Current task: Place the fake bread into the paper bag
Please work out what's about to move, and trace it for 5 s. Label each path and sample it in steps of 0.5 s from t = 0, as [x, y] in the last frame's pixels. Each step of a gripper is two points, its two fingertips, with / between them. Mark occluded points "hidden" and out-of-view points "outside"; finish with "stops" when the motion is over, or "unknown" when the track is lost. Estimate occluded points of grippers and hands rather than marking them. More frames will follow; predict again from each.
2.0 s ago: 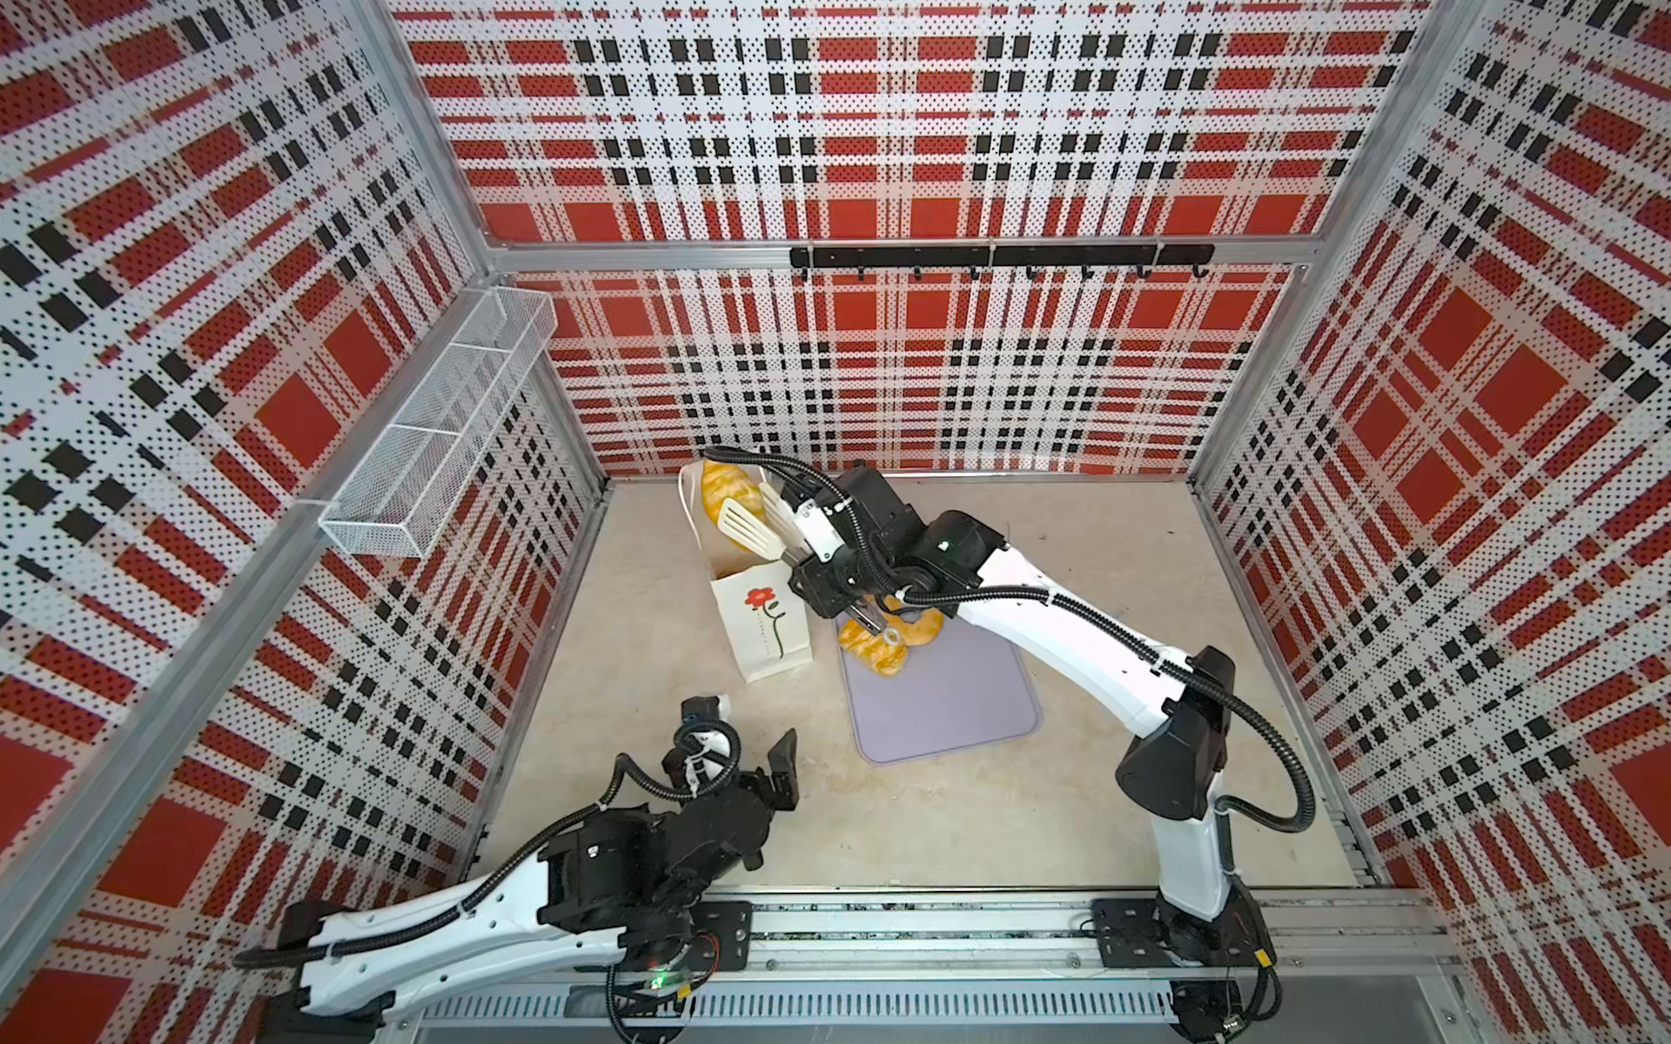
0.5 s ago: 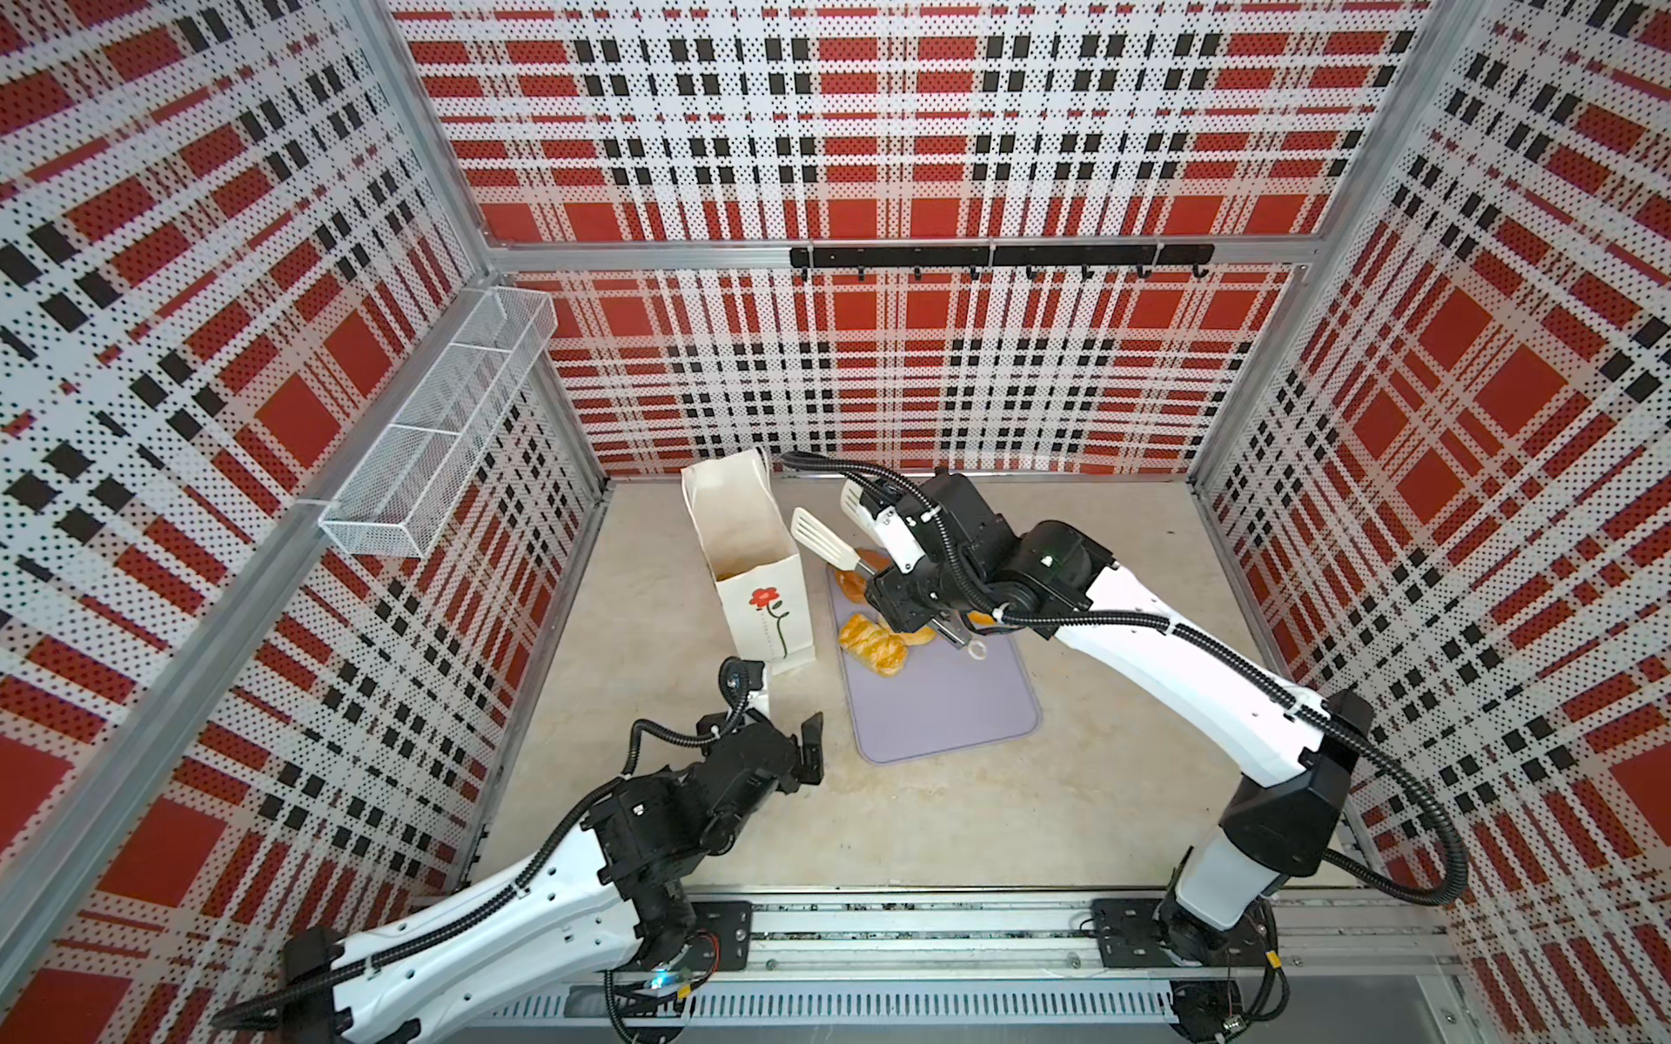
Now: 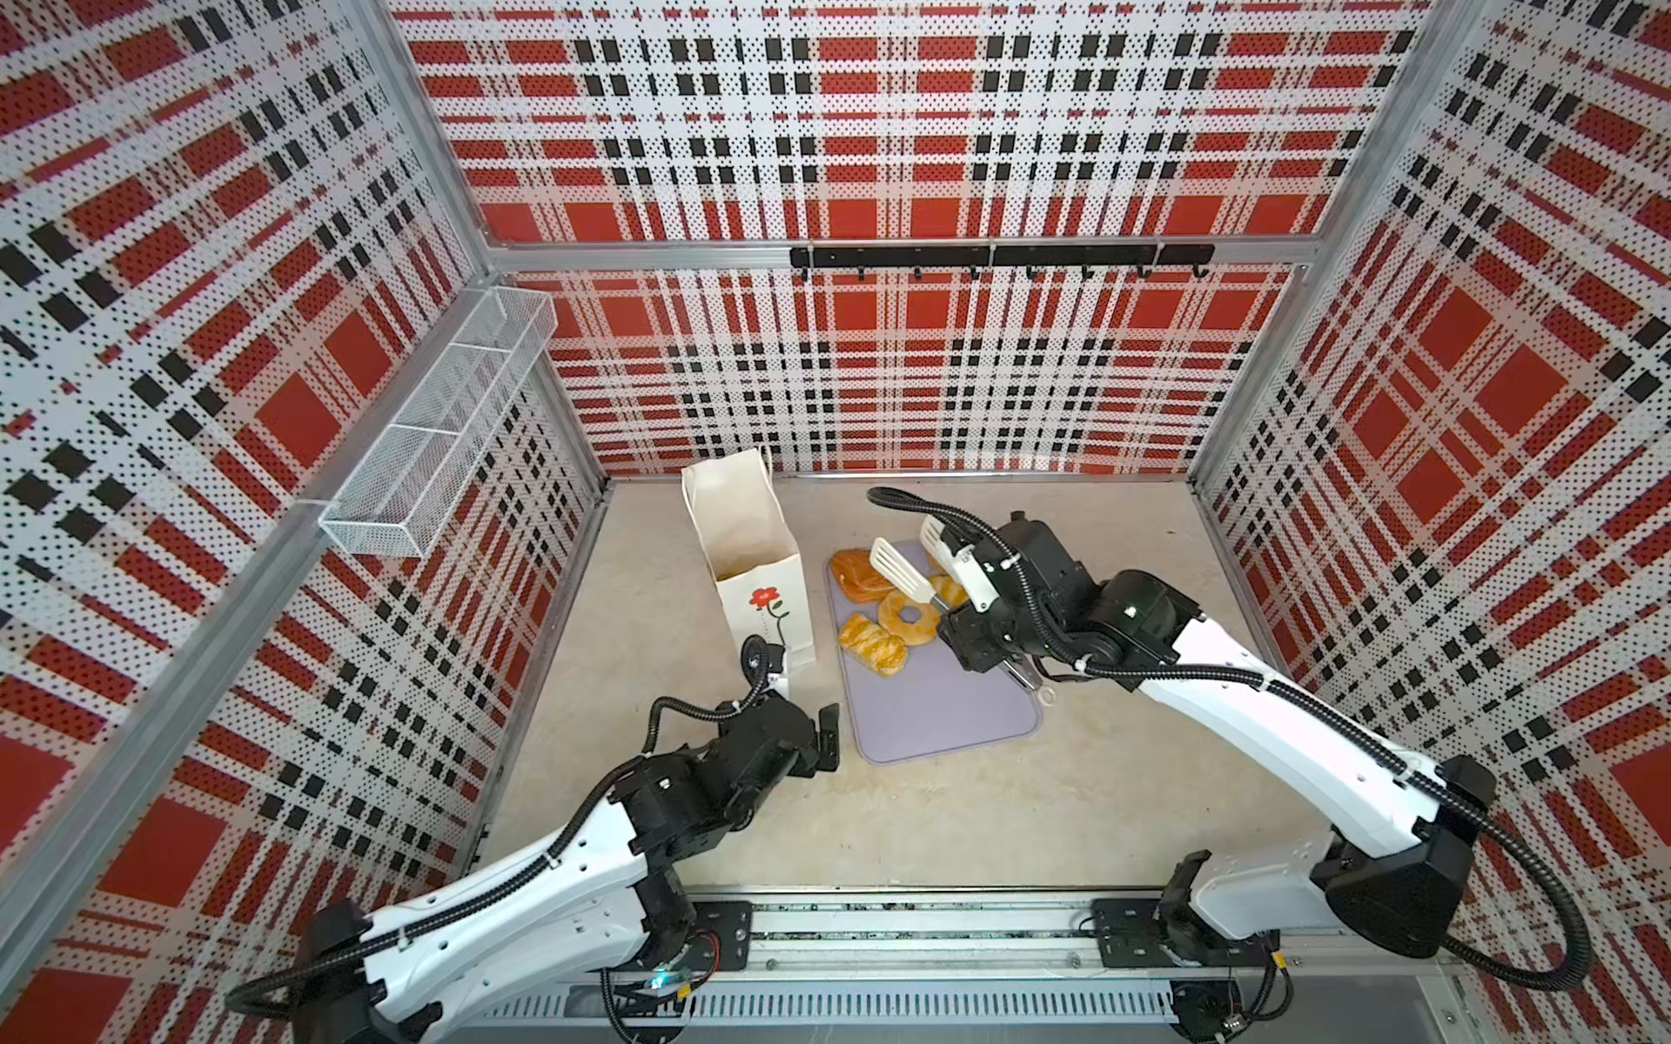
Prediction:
robot's right gripper: [941, 630]/[976, 609] [986, 674]/[1021, 660] [978, 697]/[1009, 681] [954, 719]/[982, 697] [938, 719]/[965, 695] [942, 724]/[968, 699] [940, 712]/[964, 686] [933, 710]/[956, 684] stops

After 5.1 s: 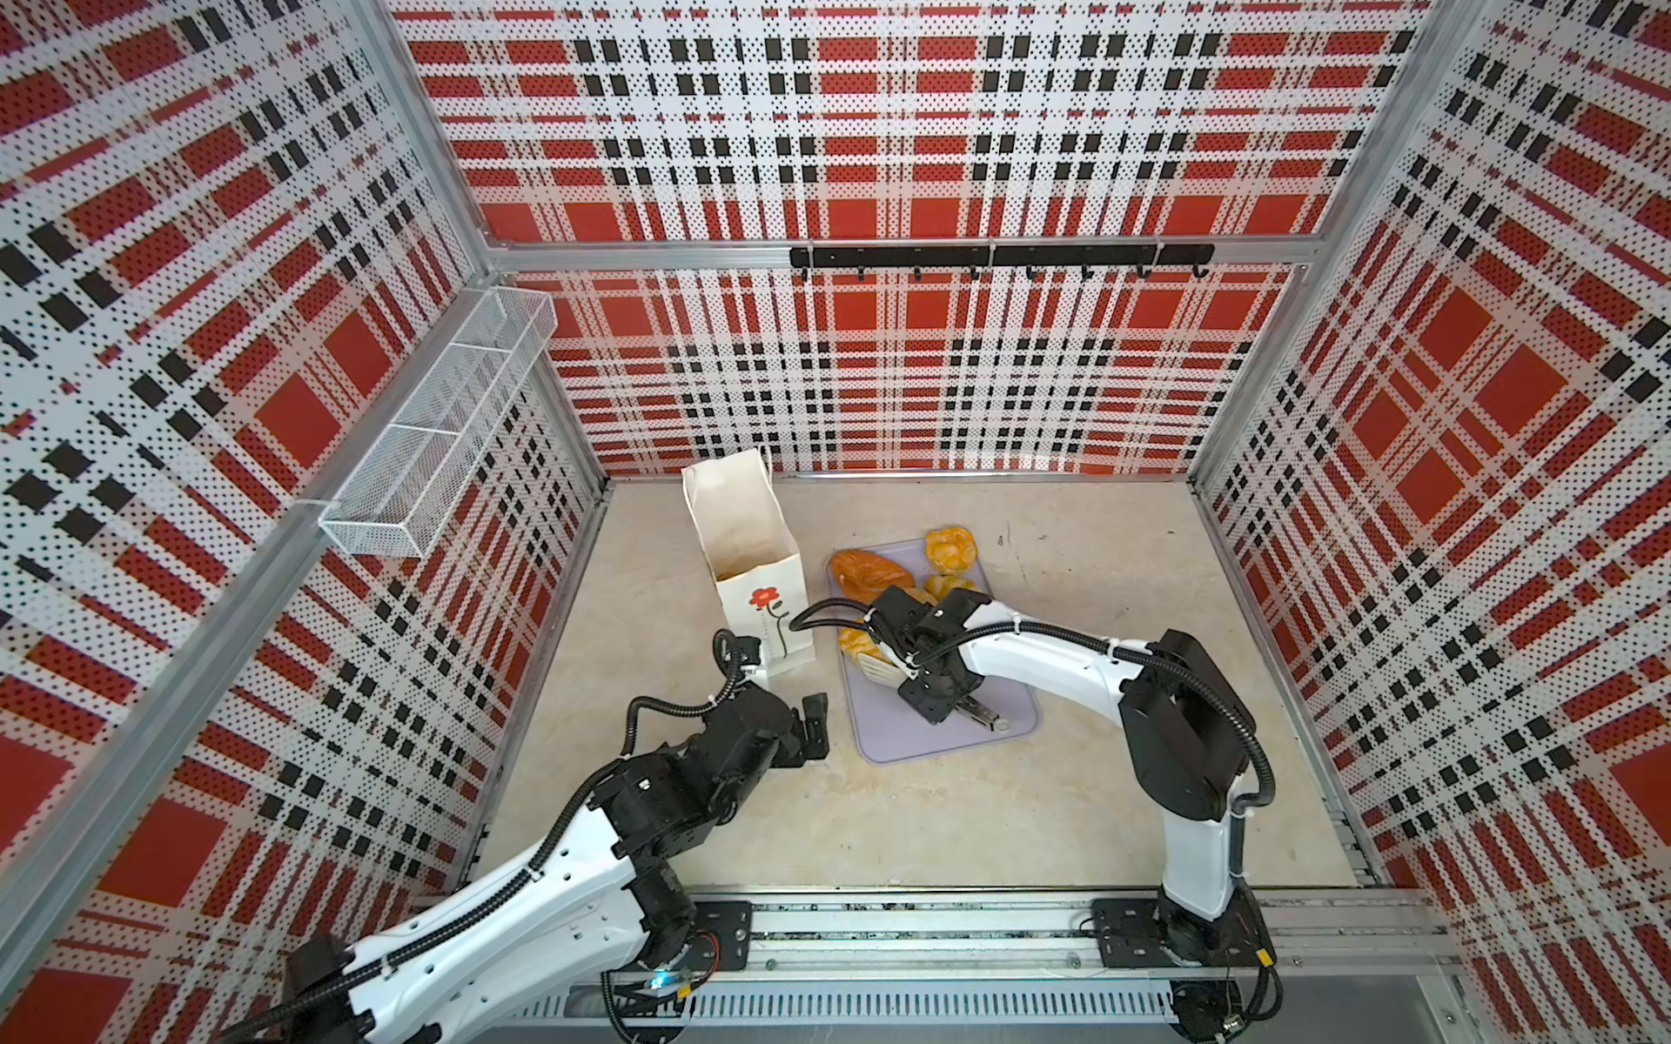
twisted bread: [872, 645] [876, 640] [867, 612] [841, 572] [796, 532] [752, 514] [734, 505] [744, 497] hidden hidden hidden
robot's left gripper: [754, 702]/[822, 699] [746, 705]/[816, 703] [739, 693]/[810, 697] [728, 685]/[801, 693] [710, 688]/[784, 696] [700, 691]/[775, 697] [698, 692]/[774, 698] [698, 692]/[773, 697] [699, 693]/[775, 698] [719, 699]/[793, 708] [751, 697]/[826, 711]
robot's right gripper: [933, 707]/[947, 690] [945, 709]/[958, 696] [936, 690]/[949, 678] [912, 662]/[925, 651] [878, 634]/[892, 621] [829, 616]/[844, 603] [810, 595]/[825, 581] [816, 589]/[835, 572] [813, 589]/[843, 562] [882, 607]/[912, 580] [965, 647]/[997, 626]

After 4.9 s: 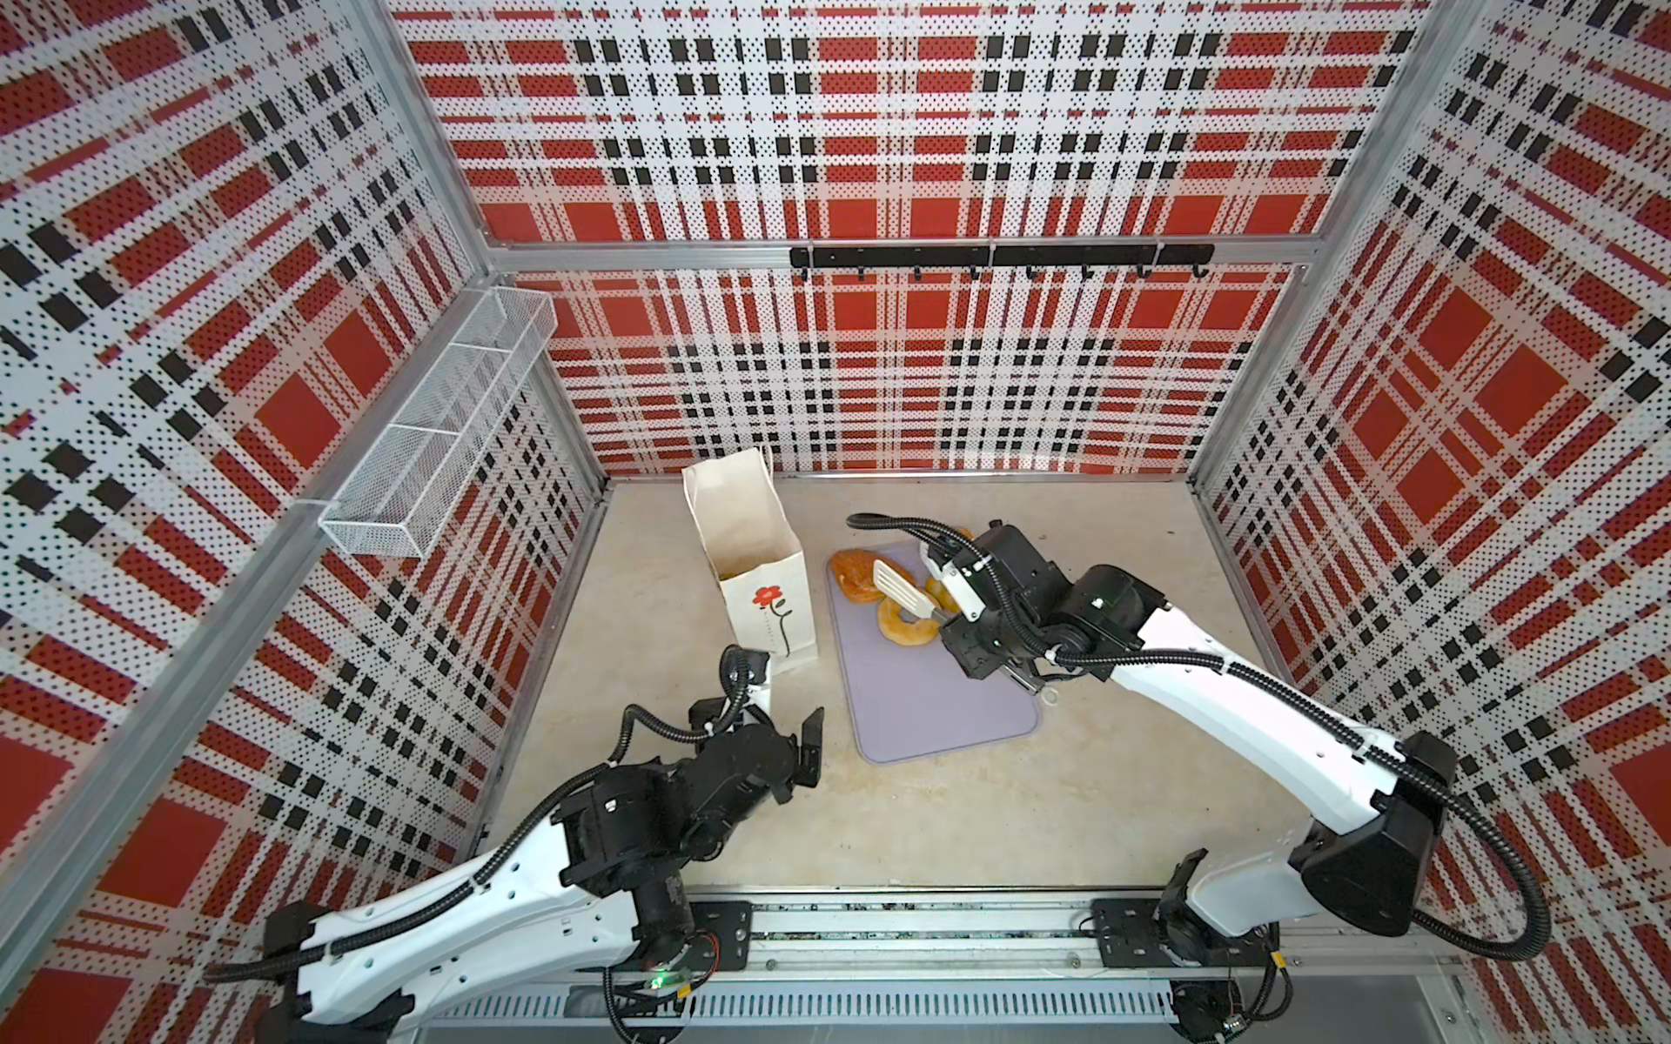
robot's left gripper: [745, 699]/[819, 713] [779, 695]/[851, 713] [794, 697]/[865, 715] [806, 707]/[874, 727] stops
robot's right gripper: [948, 642]/[979, 619] [1012, 667]/[1045, 651] [1021, 671]/[1052, 654] [1023, 661]/[1050, 641] [1017, 650]/[1041, 631] [1012, 668]/[1032, 652] [1013, 666]/[1037, 649] [999, 652]/[1020, 638] [1019, 677]/[1034, 665] [1016, 686]/[1043, 666] [1007, 687]/[1031, 668]

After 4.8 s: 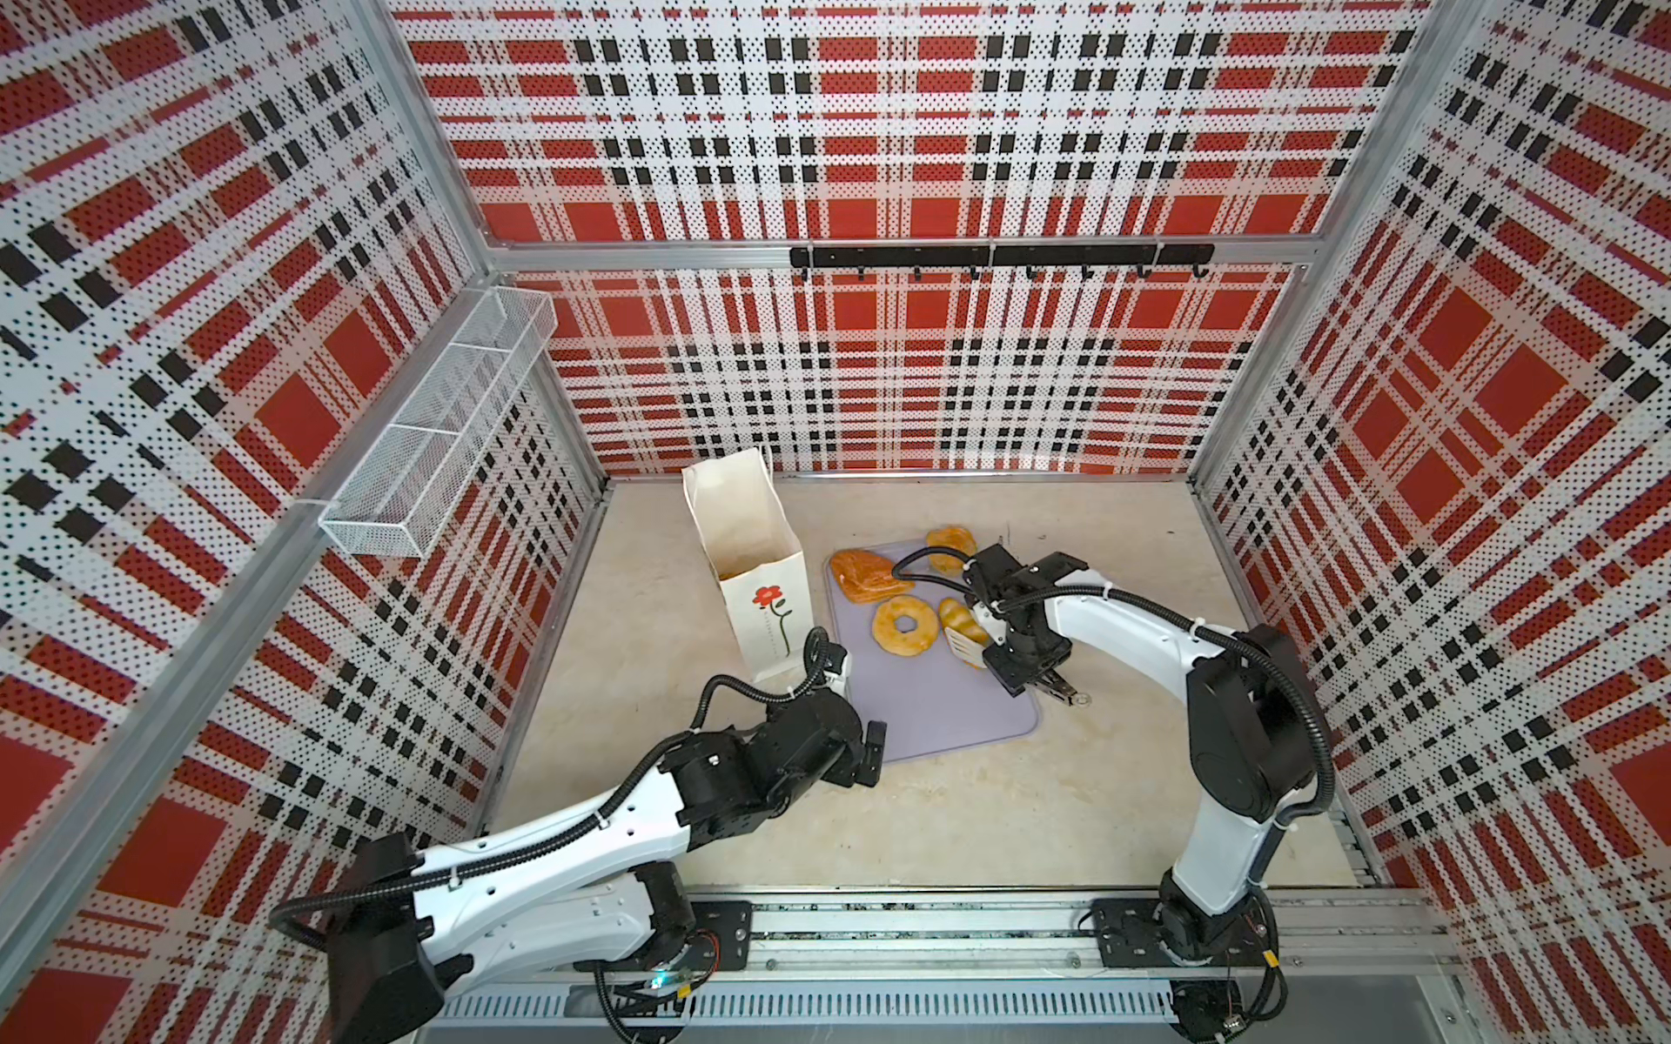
oblong yellow bread: [966, 626] [961, 626] [961, 619] [946, 608] [899, 599] [846, 574] [780, 533] [739, 511] [731, 495] [741, 493] hidden
robot's left gripper: [815, 710]/[882, 728] [813, 709]/[881, 728] [810, 708]/[878, 726] [804, 703]/[873, 721] [780, 697]/[851, 715] [734, 670]/[812, 683] [687, 673]/[767, 676] [679, 684]/[757, 682] [682, 685]/[759, 680] [692, 688]/[767, 685] [701, 688]/[775, 686]
robot's right gripper: [1010, 687]/[1037, 667] [1011, 684]/[1026, 671] [1017, 679]/[1032, 668] [1011, 678]/[1024, 668] [971, 682]/[983, 672] [925, 665]/[938, 653] [861, 630]/[874, 617] [813, 596]/[828, 583] [808, 583]/[824, 568] [806, 583]/[836, 557] [839, 598]/[868, 571]

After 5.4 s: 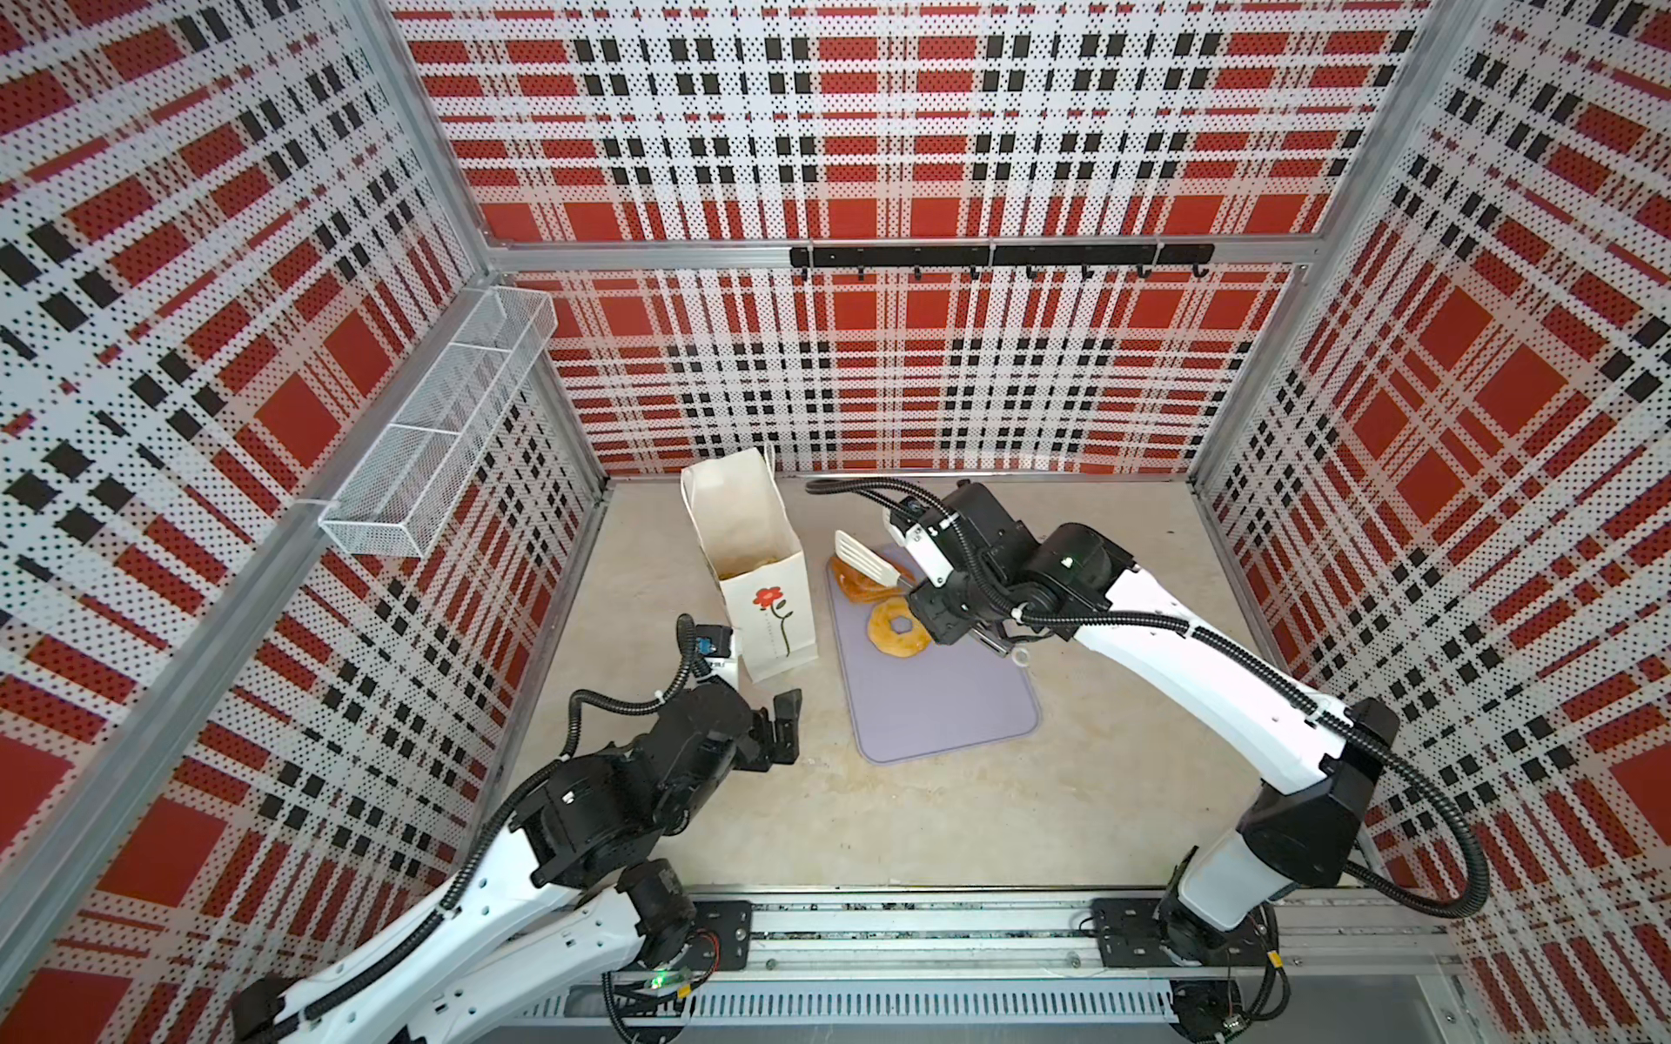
round yellow bun: hidden hidden hidden [950, 548] [947, 546] [946, 547] [947, 551] [946, 557] [945, 568] [944, 574] [925, 577]
robot's left gripper: [724, 692]/[798, 697] [751, 698]/[823, 706] [767, 700]/[837, 709] [768, 702]/[838, 710] [768, 703]/[838, 711] [767, 704]/[838, 713] [770, 703]/[841, 711] [771, 703]/[841, 711] [759, 701]/[830, 707] [750, 704]/[822, 710] [746, 702]/[818, 709]
robot's right gripper: [914, 611]/[945, 585] [988, 643]/[1021, 623] [991, 641]/[1022, 624] [983, 627]/[1013, 610] [980, 613]/[1010, 597] [974, 604]/[1005, 588] [980, 610]/[1008, 593] [982, 609]/[1000, 597] [988, 636]/[1004, 626] [996, 655]/[1014, 646] [978, 661]/[997, 652]

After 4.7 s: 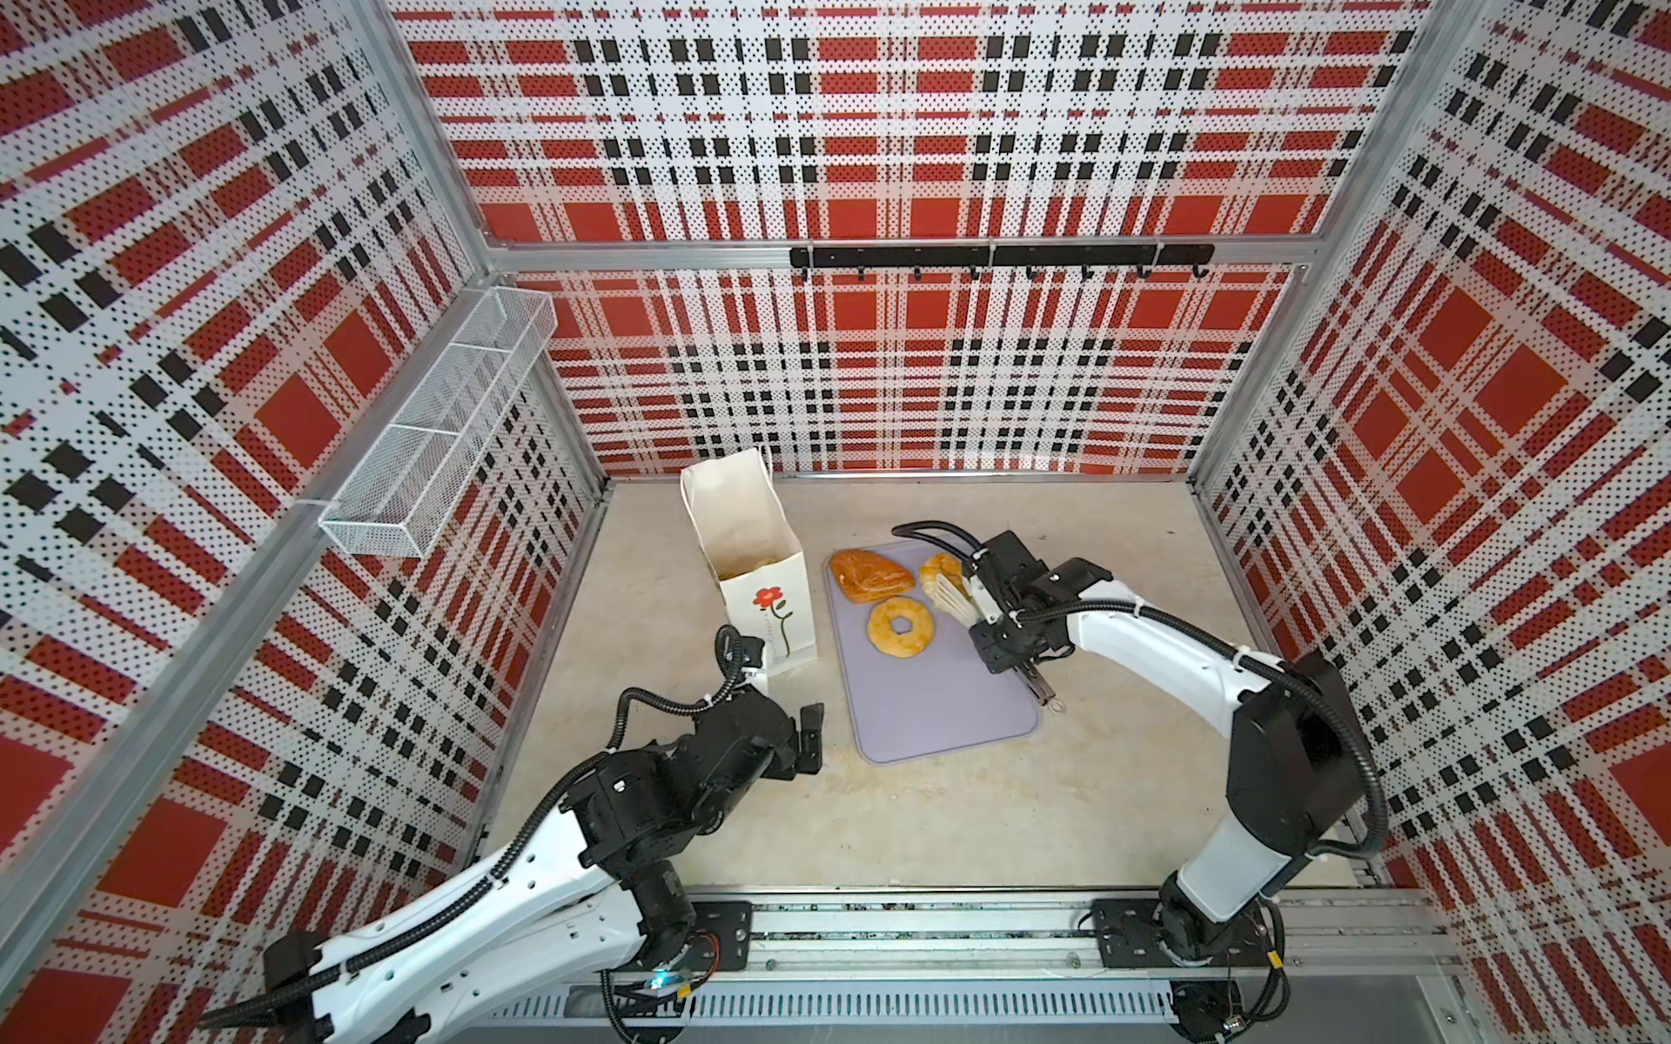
round yellow bun: [943, 574] [914, 579] [875, 565] [834, 547] [787, 520] [748, 514] [740, 514] [741, 522] [739, 550] stops
robot's left gripper: [747, 704]/[820, 711] [743, 698]/[816, 706] [735, 686]/[810, 695] [712, 664]/[789, 669] [698, 663]/[775, 666] [688, 682]/[764, 679] [690, 695]/[763, 692] [688, 697]/[762, 693] [691, 700]/[764, 695] [704, 712]/[776, 711] [728, 715]/[800, 718]
robot's right gripper: [989, 654]/[1007, 646] [964, 668]/[983, 658] [930, 672]/[949, 659] [899, 646]/[918, 632] [855, 622]/[874, 605] [816, 601]/[835, 584] [808, 592]/[828, 574] [809, 592]/[838, 564] [823, 596]/[854, 565] [861, 607]/[893, 577] [902, 624]/[936, 596]

